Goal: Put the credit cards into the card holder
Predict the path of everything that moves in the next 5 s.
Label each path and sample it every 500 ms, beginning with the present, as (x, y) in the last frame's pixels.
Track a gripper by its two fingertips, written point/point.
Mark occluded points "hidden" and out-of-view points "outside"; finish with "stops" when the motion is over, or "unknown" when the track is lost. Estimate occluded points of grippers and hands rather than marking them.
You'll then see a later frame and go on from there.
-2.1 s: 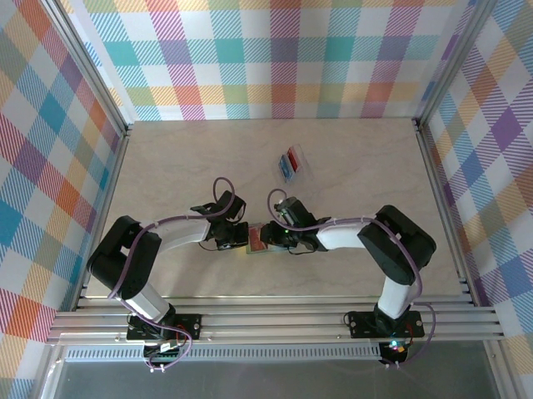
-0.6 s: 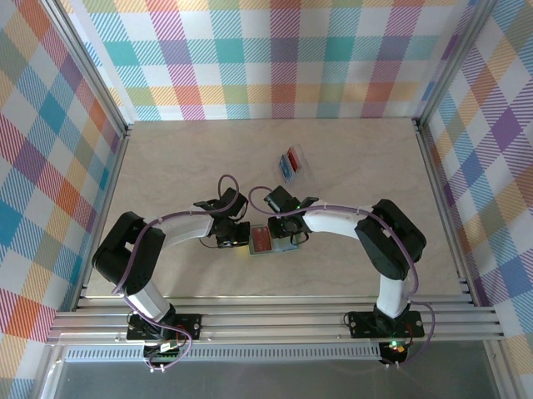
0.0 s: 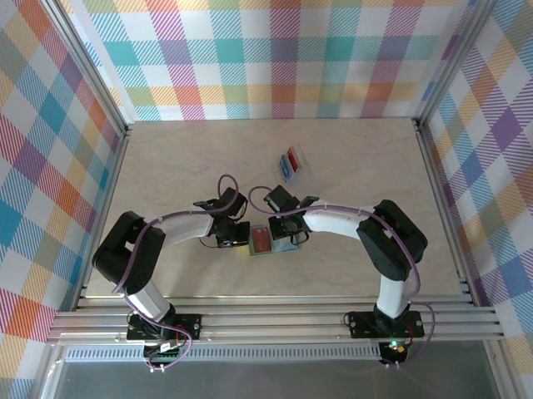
robot's left gripper: (246, 243)/(246, 243) (246, 244)/(246, 244) (246, 243)/(246, 243) (246, 243)/(246, 243) (246, 239)/(247, 239) (246, 239)/(247, 239) (246, 237)/(247, 237) (246, 235)/(247, 235) (245, 231)/(246, 231) stops
robot's right gripper: (280, 229)/(280, 229) (264, 228)/(267, 227) (250, 236)/(262, 233) (249, 231)/(258, 228) (257, 242)/(262, 241) (255, 210)/(269, 207) (279, 139)/(297, 138) (285, 154)/(300, 151) (284, 157)/(298, 154) (280, 159)/(293, 157) (280, 159)/(292, 157)

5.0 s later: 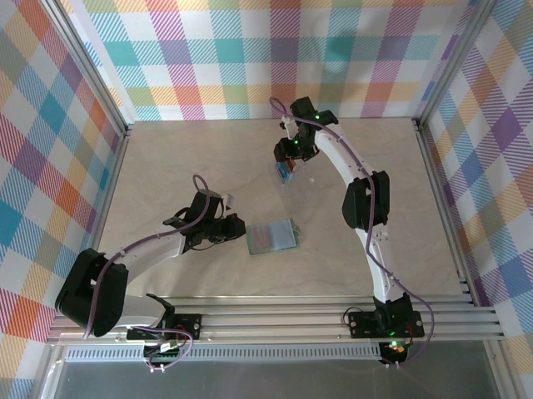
red credit card: (291, 160) (291, 160) (291, 160) (291, 158) (294, 151) (306, 144) (290, 191) (278, 230) (279, 233) stops
robot's left gripper: (244, 229)/(245, 229) (244, 229)/(245, 229) (244, 229)/(245, 229) (244, 229)/(245, 229) (244, 230)/(245, 229) (244, 233)/(246, 232) (249, 238)/(251, 238) stops
robot's right gripper: (280, 159)/(292, 157) (283, 157)/(292, 156) (286, 156)/(292, 156) (290, 155)/(292, 155) (296, 148)/(296, 148) (308, 136)/(308, 136) (290, 196)/(290, 196) (280, 226)/(280, 226) (283, 229)/(283, 229) (280, 230)/(280, 230) (277, 232)/(277, 232)

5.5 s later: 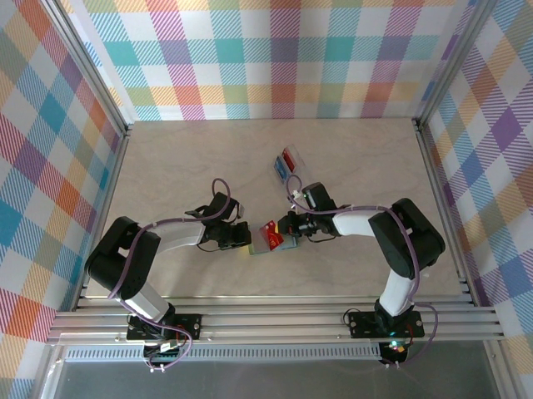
red credit card: (274, 234) (273, 233) (269, 234) (263, 236) stops
robot's right gripper: (276, 231)/(276, 231) (275, 229)/(275, 229) (271, 230)/(271, 230) (265, 233)/(266, 234) (262, 235)/(266, 235) (260, 239)/(269, 239) (271, 232)/(281, 230) (277, 230)/(288, 228) (280, 230)/(287, 228) (281, 230)/(281, 230) (268, 228)/(269, 227)

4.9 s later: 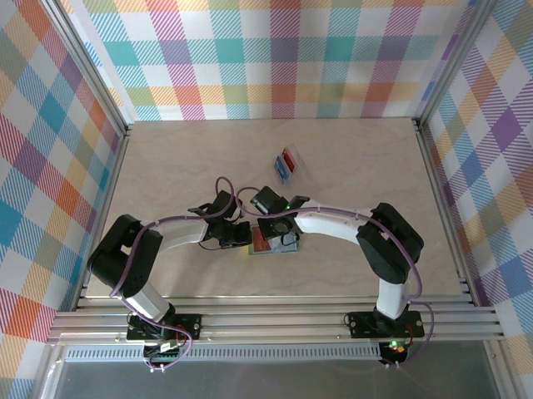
robot's left gripper: (249, 242)/(250, 242) (249, 242)/(250, 242) (249, 242)/(250, 242) (249, 242)/(250, 241) (249, 242)/(250, 242) (244, 237)/(247, 237) (236, 233)/(245, 231) (227, 232)/(249, 227) (225, 230)/(248, 226) stops
robot's right gripper: (270, 227)/(271, 227) (255, 234)/(264, 232) (256, 231)/(272, 227) (265, 240)/(273, 238) (259, 241)/(267, 238) (258, 220)/(274, 216) (278, 148)/(297, 148) (278, 150)/(293, 148) (279, 160)/(292, 157) (276, 161)/(288, 160) (278, 160)/(285, 159)

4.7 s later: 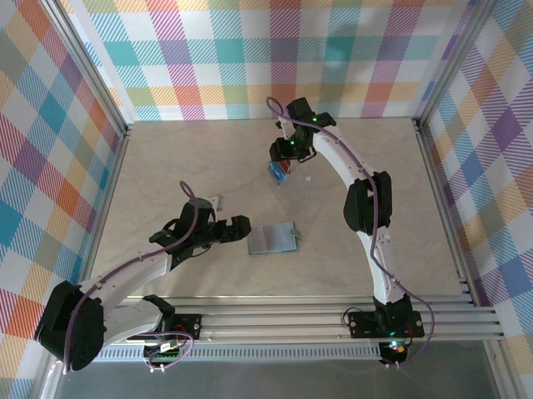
robot's right gripper: (274, 159)/(286, 157) (278, 160)/(285, 159) (280, 160)/(289, 159) (287, 160)/(295, 159) (290, 161)/(299, 161) (283, 165)/(290, 164) (282, 166)/(289, 165) (280, 162)/(288, 161) (284, 162)/(288, 161) (286, 160)/(287, 160) (290, 155)/(290, 155)

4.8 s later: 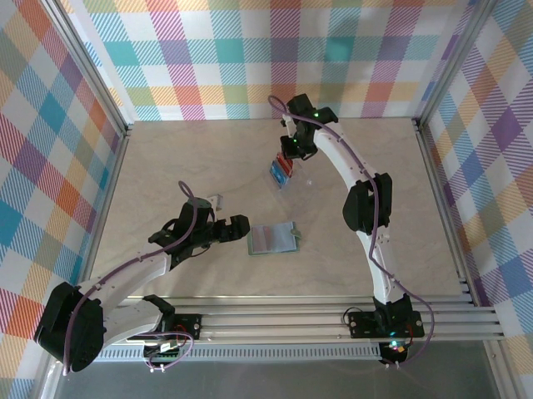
red credit card: (286, 160) (288, 171) (290, 182) (288, 214) (279, 227) (274, 234) (273, 234) (271, 234) (269, 234) (266, 236) (264, 237)
robot's left gripper: (223, 228)/(246, 223) (224, 229)/(246, 224) (224, 231)/(247, 226) (243, 237)/(252, 236) (251, 240)/(254, 239) stops
robot's right gripper: (288, 156)/(288, 156) (291, 151)/(291, 151) (294, 152)/(295, 152) (293, 209)/(294, 209) (282, 225)/(282, 225) (279, 229)/(279, 229) (277, 229)/(277, 229) (275, 230)/(275, 230) (273, 234)/(273, 234) (270, 236)/(271, 236) (270, 238)/(270, 238)

